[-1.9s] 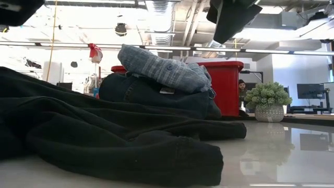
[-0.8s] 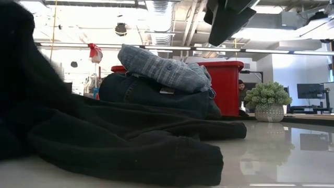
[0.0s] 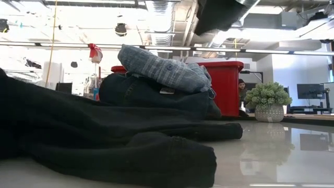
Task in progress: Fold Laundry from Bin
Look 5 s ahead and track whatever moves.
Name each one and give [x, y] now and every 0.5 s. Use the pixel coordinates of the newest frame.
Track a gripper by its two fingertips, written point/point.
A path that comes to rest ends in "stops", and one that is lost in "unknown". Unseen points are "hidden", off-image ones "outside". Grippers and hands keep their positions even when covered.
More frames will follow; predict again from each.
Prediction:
black pants: [91, 136] [93, 138] [94, 139] [95, 140] [98, 141] [102, 144] [97, 144] [92, 140] [83, 115] [55, 72] [72, 58]
robot's right gripper: outside/[195, 13] outside outside outside outside outside outside outside outside outside outside

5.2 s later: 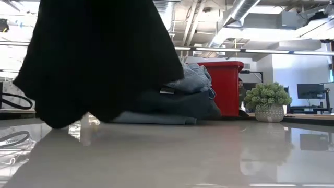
black pants: [97, 63] [91, 70] [90, 74] [88, 76] [91, 78] [88, 77] [88, 81] [78, 77] [44, 52] [70, 31] [39, 44]

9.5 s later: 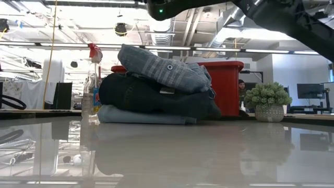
black pants: hidden hidden hidden hidden hidden hidden hidden hidden hidden [147, 5] [187, 15]

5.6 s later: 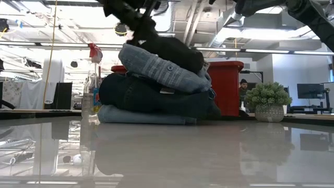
robot's left gripper: [162, 42]/[162, 42] [147, 49]/[148, 48] [144, 38]/[149, 26] [138, 7]/outside [115, 16]/[119, 7] [106, 7]/outside [120, 10]/[123, 2] [123, 19]/[128, 11] [121, 20]/[127, 11] [114, 38]/[120, 26] [156, 26]/[159, 13]
robot's right gripper: outside outside outside outside outside outside [224, 49]/[225, 50] [231, 73]/[231, 73] [231, 69]/[231, 69] [224, 41]/[226, 47] [183, 30]/[183, 31]

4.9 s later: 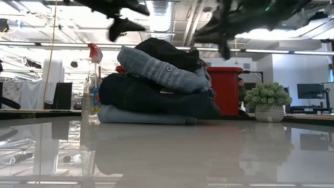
black pants: [169, 54] [169, 66] [169, 76] [169, 73] [168, 72] [168, 72] [168, 72] [170, 72] stops
robot's left gripper: [146, 28]/[149, 15] [165, 58]/[167, 55] [154, 95]/[156, 94] [149, 56]/[153, 53] [129, 59]/[138, 48] [109, 83]/[123, 72] [104, 90]/[119, 79] [107, 96]/[122, 86] [115, 115]/[131, 106] [118, 118]/[133, 109] [118, 119]/[133, 108]
robot's right gripper: [193, 31]/[194, 36] [170, 62]/[170, 62] [170, 97]/[170, 97] [181, 61]/[182, 63] [200, 45]/[202, 59] [208, 58]/[215, 76] [199, 68]/[206, 85] [196, 93]/[206, 108] [199, 72]/[207, 88] [215, 81]/[225, 96] [192, 95]/[200, 111]

